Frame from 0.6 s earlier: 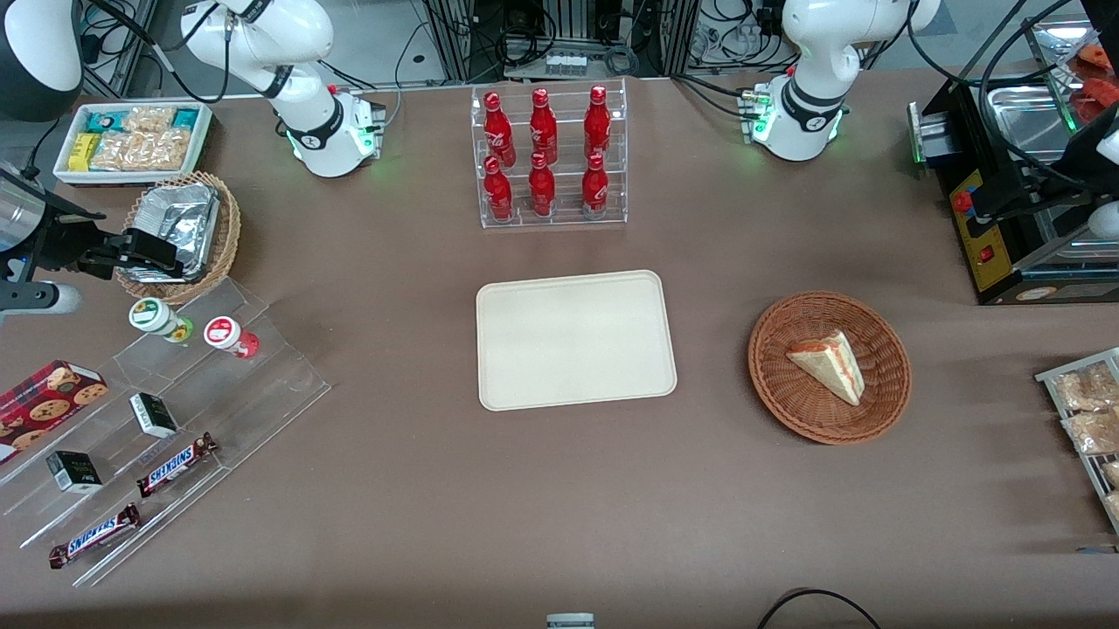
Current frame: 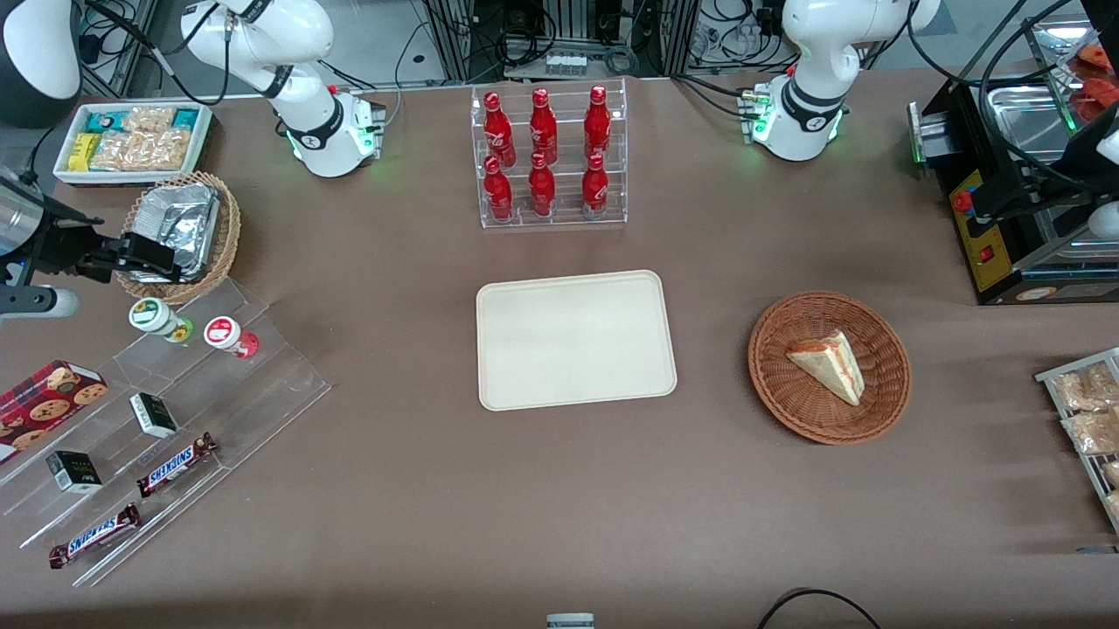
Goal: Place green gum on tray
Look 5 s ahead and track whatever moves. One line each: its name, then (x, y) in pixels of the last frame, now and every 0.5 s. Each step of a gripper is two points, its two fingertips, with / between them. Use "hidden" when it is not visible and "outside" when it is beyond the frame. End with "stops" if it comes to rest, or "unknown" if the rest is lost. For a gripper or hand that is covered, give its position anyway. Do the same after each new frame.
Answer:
green-lidded gum bottle: (159, 320) (159, 320) (159, 320) (159, 320) (159, 320) (159, 320) (159, 320) (161, 320) (184, 320) (302, 316) hidden
gripper: (111, 278)/(175, 276) (97, 320)/(157, 303) (92, 338)/(147, 308) (112, 334)/(163, 303) (120, 331)/(169, 300) (127, 331)/(176, 302) (128, 330)/(175, 302) (141, 329)/(170, 311) (162, 327)/(194, 307) (306, 315)/(341, 303) (474, 312)/(506, 308)

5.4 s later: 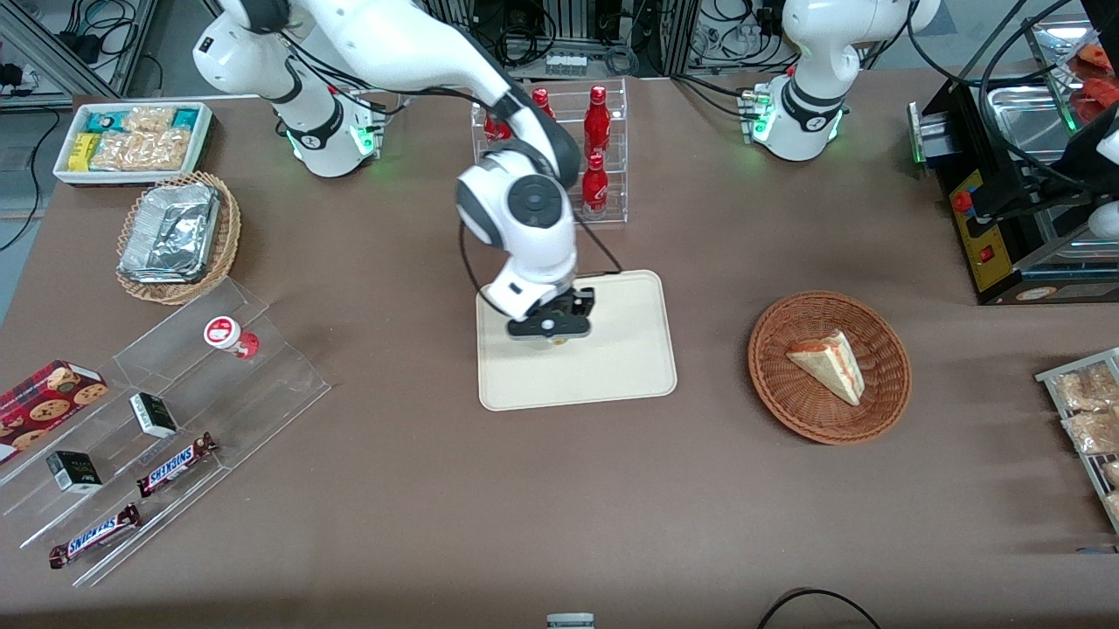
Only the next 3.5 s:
gripper: (540, 324)/(570, 322) (558, 330)/(586, 329) (555, 331)/(586, 330) (547, 333)/(595, 333) (435, 291)/(492, 293) (258, 251)/(320, 251) (137, 270)/(201, 266) (117, 274)/(180, 271)

